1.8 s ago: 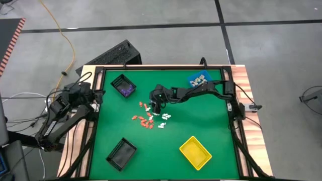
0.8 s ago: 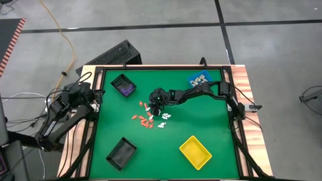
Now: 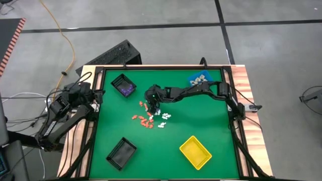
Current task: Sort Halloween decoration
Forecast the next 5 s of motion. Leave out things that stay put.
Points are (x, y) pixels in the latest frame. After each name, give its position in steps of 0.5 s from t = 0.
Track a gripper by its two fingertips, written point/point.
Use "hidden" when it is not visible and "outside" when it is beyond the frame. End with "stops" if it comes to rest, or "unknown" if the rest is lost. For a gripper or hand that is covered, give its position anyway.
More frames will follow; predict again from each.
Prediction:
purple bat decoration: (149, 104) (138, 88) (132, 88) (128, 89) stops
robot's right gripper: (146, 100)/(147, 100) (135, 87)/(136, 87) (129, 80)/(129, 80) (126, 82)/(126, 80) (131, 86)/(132, 82) (159, 88)/(159, 85) (157, 108)/(157, 104) (155, 114)/(155, 107) (156, 112)/(156, 107) (156, 109)/(157, 108) (156, 107)/(156, 107)

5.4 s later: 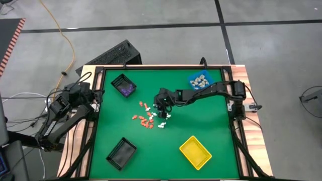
robot's right gripper: (154, 107)/(154, 103) (155, 111)/(156, 105) (157, 109)/(157, 105) (157, 107)/(157, 107) (153, 105)/(153, 104) (135, 91)/(135, 91) (129, 89)/(130, 86) (137, 85)/(138, 80) (170, 83)/(170, 80) (162, 100)/(163, 98) (158, 109)/(159, 102)

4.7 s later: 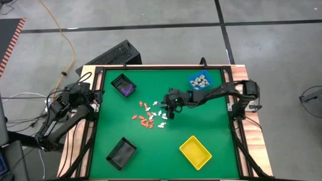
purple bat decoration: (159, 104) hidden hidden hidden hidden (132, 87) (129, 89) (126, 91) stops
robot's right gripper: (160, 107)/(161, 102) (157, 108)/(158, 101) (158, 106)/(160, 100) (159, 106)/(159, 105) (153, 105)/(153, 104) (136, 89)/(136, 89) (125, 82)/(125, 81) (126, 83)/(127, 82) (125, 86)/(127, 82) (127, 94)/(127, 89) (131, 119)/(129, 114)

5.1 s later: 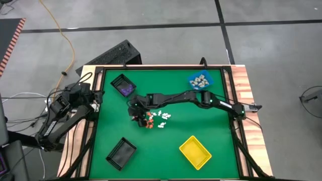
orange bat decoration: (134, 117) (134, 117) (135, 116) (144, 108) hidden hidden hidden hidden hidden (197, 150) (197, 150)
robot's right gripper: (132, 120)/(130, 115) (135, 119)/(134, 115) (135, 117)/(134, 116) (138, 109)/(137, 108) (173, 114)/(173, 113) (193, 140)/(193, 139) (195, 154)/(196, 152) (196, 155)/(196, 147) (175, 127)/(178, 119) (148, 96)/(152, 92) (142, 101)/(147, 96)

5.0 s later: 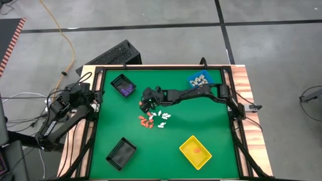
robot's right gripper: (142, 101)/(147, 96) (144, 104)/(148, 99) (145, 106)/(149, 101) (146, 106)/(147, 105) (137, 100)/(138, 99) (150, 105)/(151, 104) (181, 134)/(182, 133) (194, 151)/(195, 149) (194, 156)/(196, 149) (176, 128)/(178, 121) (150, 107)/(154, 102)

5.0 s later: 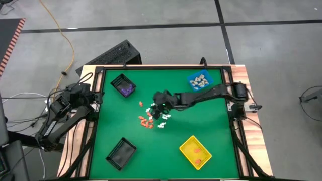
orange bat decoration: (141, 104) hidden hidden hidden hidden hidden hidden hidden (196, 158) stops
robot's right gripper: (150, 107)/(154, 102) (137, 104)/(140, 99) (139, 106)/(143, 101) (142, 106)/(143, 106) (148, 105)/(149, 104) (189, 127)/(190, 126) (195, 154)/(195, 153) (195, 157)/(199, 151) (182, 143)/(186, 136) (154, 125)/(155, 117) (148, 129)/(148, 123)

